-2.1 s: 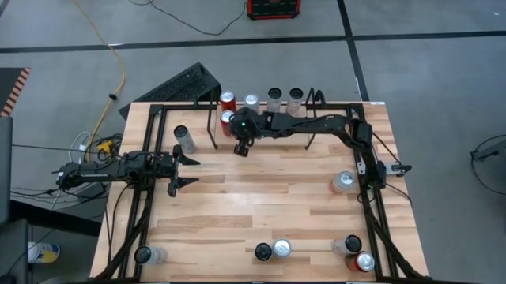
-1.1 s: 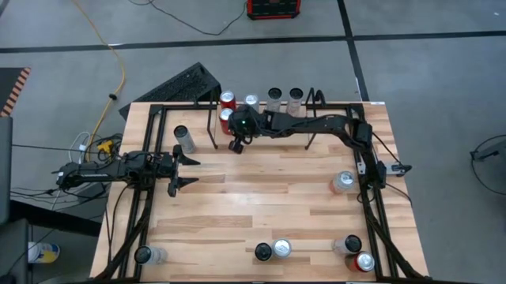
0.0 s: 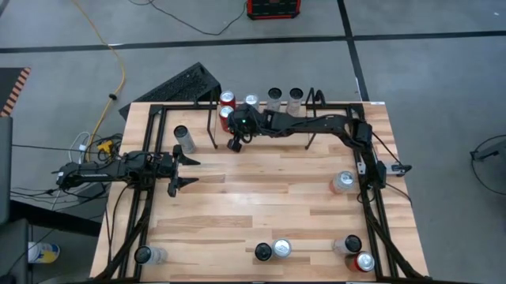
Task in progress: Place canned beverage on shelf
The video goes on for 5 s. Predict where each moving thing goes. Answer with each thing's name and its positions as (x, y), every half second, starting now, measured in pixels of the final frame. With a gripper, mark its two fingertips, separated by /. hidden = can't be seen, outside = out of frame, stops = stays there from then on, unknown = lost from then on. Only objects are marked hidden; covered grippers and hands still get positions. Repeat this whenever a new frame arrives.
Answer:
robot's right gripper: (227, 128)/(227, 127) (226, 129)/(226, 129) (225, 126)/(225, 126) (248, 150)/(248, 150) (311, 175)/(312, 174) (294, 230)/(294, 230) (280, 254)/(280, 251) (288, 266)/(285, 251) (290, 261)/(289, 243) (294, 260)/(289, 241) (288, 262)/(282, 243)

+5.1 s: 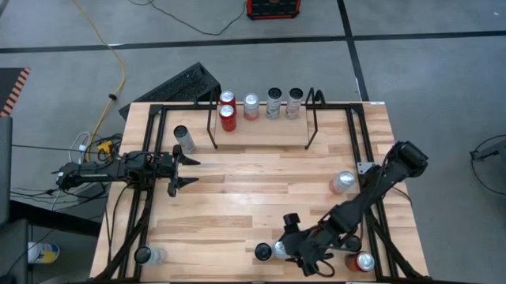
silver and orange can: (281, 248) (281, 248) (281, 248) (281, 248) (281, 248) (281, 248) (281, 247) (281, 236) (267, 195) (259, 148) (259, 131)
robot's right gripper: (284, 260)/(278, 241) (282, 256)/(276, 234) (284, 256)/(279, 232) (285, 255)/(283, 231) (280, 260)/(278, 236) (279, 259)/(278, 235) (278, 258)/(277, 236) (284, 252)/(282, 232) (268, 204)/(265, 185) (257, 146)/(256, 130) (256, 137)/(254, 122)

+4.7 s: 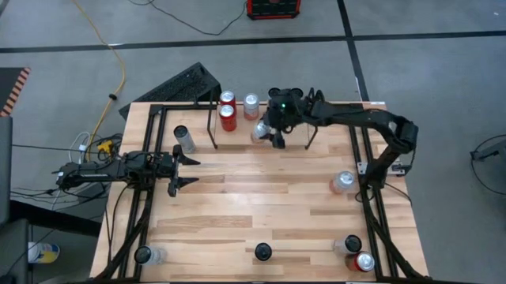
robot's right gripper: (258, 139)/(257, 124) (256, 137)/(255, 122) (259, 134)/(259, 119) (256, 133)/(256, 115) (253, 117)/(256, 98) (268, 124)/(272, 108) (272, 143)/(277, 135) (274, 135)/(274, 135) (269, 131)/(270, 131) (266, 125)/(266, 125) (268, 130)/(268, 130)

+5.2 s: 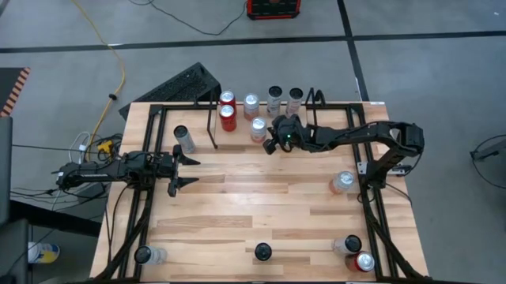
silver and orange can: (259, 129) (254, 129) (253, 128) (249, 125) (248, 124) stops
robot's right gripper: (268, 129)/(268, 129) (264, 127)/(264, 127) (259, 132)/(259, 132) (256, 130)/(256, 130) (249, 133)/(249, 133) (241, 136)/(241, 135) (240, 126)/(240, 126) (243, 126)/(243, 126) (246, 123)/(246, 123) (247, 131)/(247, 130) (250, 126)/(250, 126)

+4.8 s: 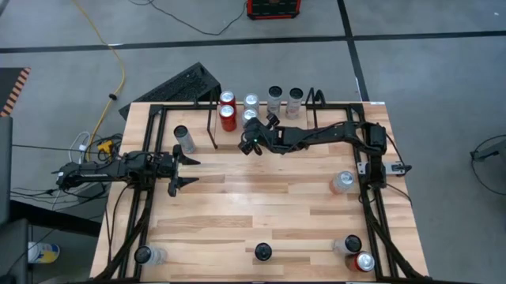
robot's left gripper: (201, 164)/(199, 178) (201, 164)/(199, 178) (201, 164)/(199, 178) (201, 164)/(199, 178) (201, 164)/(199, 178) (201, 164)/(199, 178) (201, 164)/(199, 178) (201, 165)/(199, 175) (198, 166)/(195, 175) (200, 196)/(197, 206) (171, 239)/(170, 254)
robot's right gripper: (249, 127)/(249, 127) (250, 125)/(250, 124) (249, 133)/(250, 133) (257, 181)/(257, 181) (281, 239)/(281, 239) (276, 233)/(275, 230) (276, 233)/(276, 231) (273, 228)/(272, 225) (271, 222)/(271, 220) (266, 211)/(266, 209) (269, 221)/(269, 218)

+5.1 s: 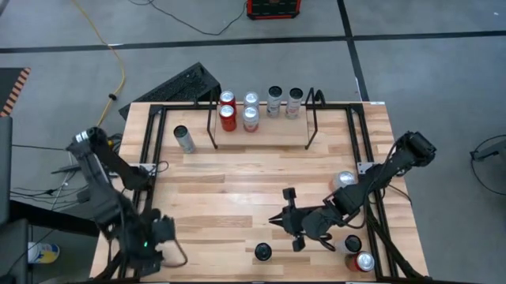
white can with black top: (150, 256) (150, 256) (150, 256) (150, 256) (150, 256) (150, 256) (150, 256) (150, 256) (149, 256) (148, 256) (171, 231)
robot's left gripper: (165, 244)/(165, 260) (151, 248)/(151, 264) (153, 250)/(151, 267) (151, 248)/(150, 264) (154, 246)/(154, 263) (156, 239)/(158, 257) (155, 238)/(158, 260) (142, 244)/(146, 266) (142, 244)/(146, 265) (143, 248)/(145, 262) (167, 219)/(166, 234)

